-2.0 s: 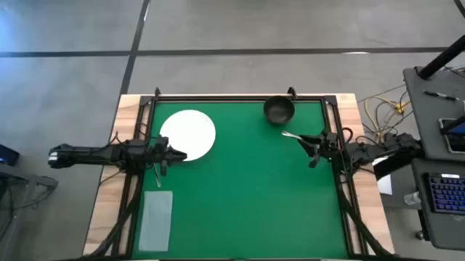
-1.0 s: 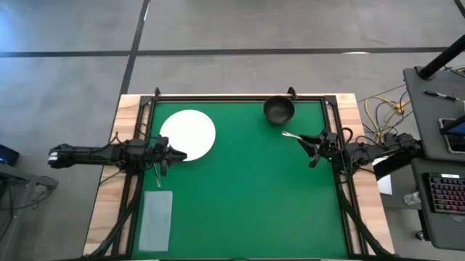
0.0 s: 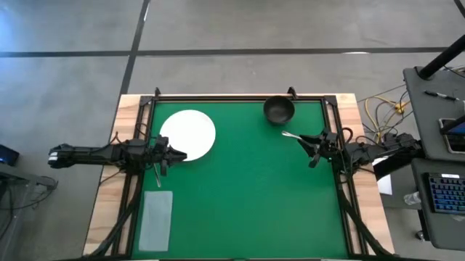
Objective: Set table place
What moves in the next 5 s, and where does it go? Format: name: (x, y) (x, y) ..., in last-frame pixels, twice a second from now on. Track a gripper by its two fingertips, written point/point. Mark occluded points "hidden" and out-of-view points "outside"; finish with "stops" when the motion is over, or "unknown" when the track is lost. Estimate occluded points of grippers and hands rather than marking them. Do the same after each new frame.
white plate: (187, 135) (187, 135) (187, 135) (187, 135) (187, 135) (187, 135) (187, 135) (187, 135) (196, 141) (214, 161) (217, 164)
robot's left gripper: (187, 156)/(187, 158) (187, 156)/(187, 158) (187, 156)/(187, 158) (184, 147)/(184, 148) (151, 119)/(149, 121) (186, 131)/(186, 133) (196, 138)/(196, 138) (204, 146)/(204, 146) (213, 153)/(213, 153) (235, 180)/(235, 180) (225, 144)/(225, 144)
robot's right gripper: (298, 139)/(299, 136) (298, 139)/(299, 136) (307, 127)/(306, 124) (283, 116)/(285, 114) (297, 102)/(299, 101) (299, 100)/(302, 98) (297, 97)/(301, 95) (292, 101)/(296, 100) (291, 103)/(295, 102) (291, 104)/(295, 103) (283, 121)/(287, 119)

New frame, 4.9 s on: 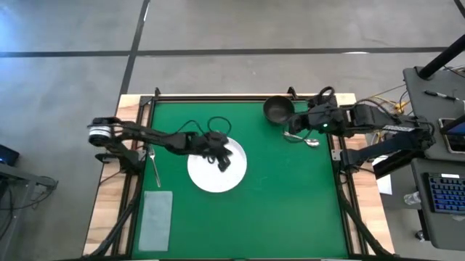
white plate: (217, 164) (217, 164) (221, 170) (225, 176) (233, 187) (239, 198) (242, 204) stops
robot's left gripper: (233, 153)/(233, 153) (204, 129)/(204, 129) (206, 136)/(206, 136) (214, 150)/(214, 150) (220, 164)/(220, 164) (220, 176)/(220, 176) (217, 181)/(217, 181) (223, 156)/(223, 156) (217, 131)/(217, 133) (211, 125)/(212, 127) (211, 125)/(212, 126)
robot's right gripper: (287, 116)/(291, 115) (271, 129)/(276, 127) (268, 131)/(273, 130) (272, 132)/(277, 130) (277, 135)/(282, 132) (278, 145)/(282, 143) (280, 157)/(284, 155) (276, 149)/(279, 146) (275, 130)/(281, 123) (269, 124)/(274, 117) (270, 124)/(275, 116)

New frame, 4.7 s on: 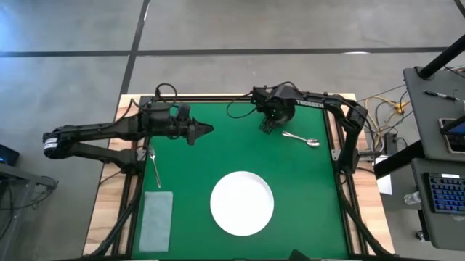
black bowl: (279, 110) (279, 110) (279, 110) (279, 110) (279, 110) (279, 112) (275, 115) (260, 127) (260, 159) (252, 186) (245, 196)
robot's left gripper: (211, 125)/(212, 127) (211, 125)/(212, 126) (211, 125)/(212, 126) (211, 125)/(212, 126) (212, 126)/(213, 127) (215, 128)/(215, 129) (214, 131)/(215, 132) (211, 150)/(211, 150) (192, 168)/(192, 168) (187, 195)/(187, 195) (182, 209)/(182, 209)
robot's right gripper: (270, 124)/(275, 116) (270, 124)/(275, 117) (271, 124)/(275, 117) (272, 124)/(276, 117) (273, 130)/(278, 123) (276, 130)/(278, 126) (271, 134)/(271, 134) (263, 147)/(263, 147) (265, 179)/(265, 179) (256, 205)/(256, 205) (250, 221)/(250, 221)

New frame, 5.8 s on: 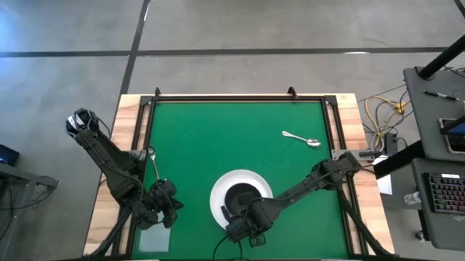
robot's left gripper: (182, 208)/(182, 208) (183, 207)/(183, 207) (184, 205)/(184, 205) (186, 205)/(186, 205) (184, 207)/(184, 207) (164, 190)/(164, 190) (152, 186)/(152, 186) (161, 188)/(161, 188) (152, 177)/(152, 177) (149, 179)/(149, 179) (160, 189)/(160, 189)
robot's right gripper: (248, 221)/(248, 220) (249, 223)/(248, 217) (247, 209)/(247, 203) (251, 183)/(253, 177) (261, 171)/(264, 167) (263, 175)/(265, 172) (263, 175)/(265, 172) (270, 176)/(272, 174) (268, 164)/(270, 161) (264, 169)/(265, 166) (242, 176)/(244, 173)

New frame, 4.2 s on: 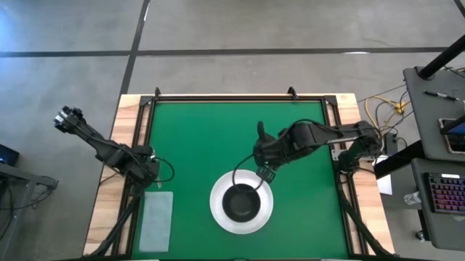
robot's left gripper: (149, 178)/(149, 178) (149, 183)/(149, 183) (171, 179)/(171, 179) (166, 147)/(166, 147) (154, 120)/(154, 120) (150, 129)/(150, 129) (146, 138)/(146, 138) (150, 141)/(150, 141) (154, 145)/(154, 145) (156, 147)/(156, 147) (162, 152)/(162, 152)
robot's right gripper: (267, 161)/(269, 158) (261, 173)/(262, 170) (233, 171)/(235, 169) (213, 166)/(215, 164) (184, 163)/(186, 162) (173, 160)/(175, 160) (184, 148)/(186, 147) (179, 153)/(181, 152) (168, 147)/(169, 146) (175, 154)/(177, 152) (183, 158)/(185, 157)

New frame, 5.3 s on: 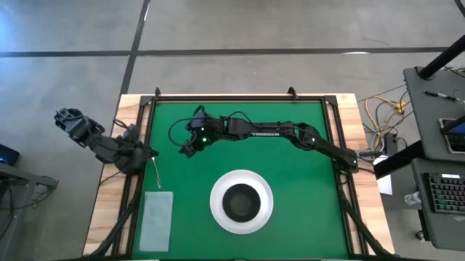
robot's left gripper: (161, 156)/(161, 156) (152, 175)/(152, 175) (153, 174)/(153, 174) (155, 176)/(155, 176) (166, 171)/(166, 171) (164, 166)/(165, 167) (158, 174)/(165, 175) (160, 173)/(163, 172) (160, 173)/(163, 173) (160, 177)/(160, 177) (156, 180)/(156, 180)
robot's right gripper: (179, 152)/(181, 151) (182, 139)/(183, 137) (189, 123)/(191, 121) (204, 113)/(205, 111) (218, 113)/(220, 111) (220, 114)/(221, 112) (224, 111)/(225, 108) (230, 113)/(231, 110) stops

